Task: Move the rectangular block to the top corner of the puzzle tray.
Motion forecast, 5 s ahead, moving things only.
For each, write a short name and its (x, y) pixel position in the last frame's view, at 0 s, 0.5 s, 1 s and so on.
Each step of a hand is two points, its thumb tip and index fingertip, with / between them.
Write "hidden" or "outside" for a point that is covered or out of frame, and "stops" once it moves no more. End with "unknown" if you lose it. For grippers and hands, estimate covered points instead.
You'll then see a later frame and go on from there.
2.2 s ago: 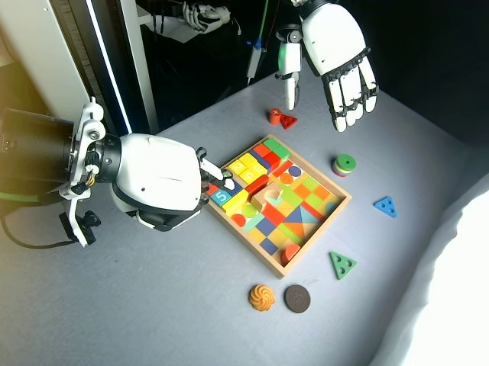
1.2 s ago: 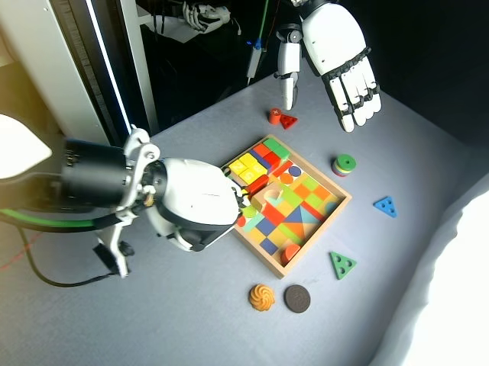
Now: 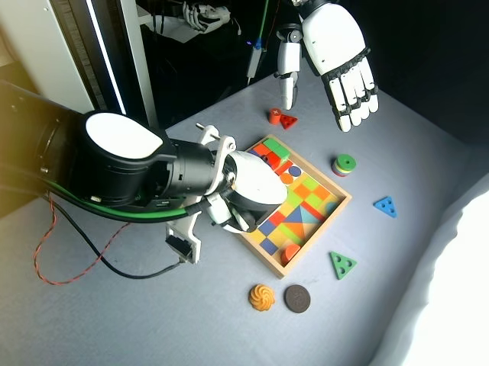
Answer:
wooden rectangular arch block: hidden hidden hidden hidden hidden (268, 196) (271, 206) (275, 218) (279, 230) (285, 242) (288, 241)
left robot hand: (267, 179)/(267, 201) (267, 182)/(269, 201) (263, 186)/(270, 201) (262, 188)/(270, 201) (262, 188)/(269, 202) (262, 188)/(269, 203) (266, 197)/(272, 212) (270, 208)/(276, 224) (275, 220)/(280, 236) (277, 233)/(282, 251) (281, 233)/(285, 250)

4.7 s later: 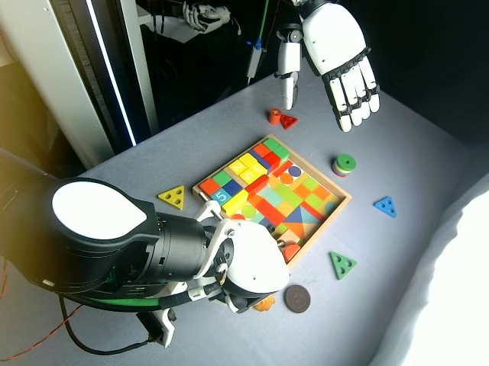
left robot hand: (277, 234)/(282, 251) (283, 232)/(287, 249) (282, 233)/(287, 251) (280, 235)/(284, 256) (292, 225)/(297, 248) (291, 223)/(297, 243) (288, 223)/(293, 242) (289, 226)/(294, 245) (290, 232)/(294, 251) (288, 234)/(293, 252) (291, 234)/(296, 250)

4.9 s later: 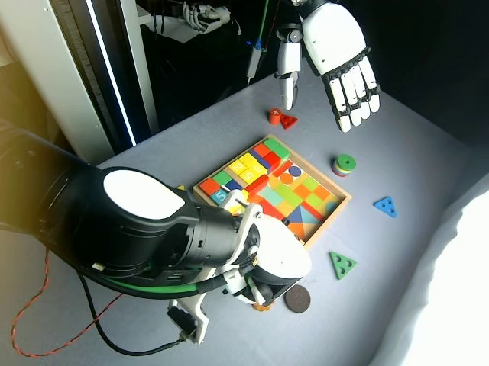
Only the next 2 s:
left robot hand: (288, 236)/(293, 251) (302, 226)/(308, 248) (293, 212)/(296, 236) (267, 196)/(268, 218) (251, 187)/(251, 207)

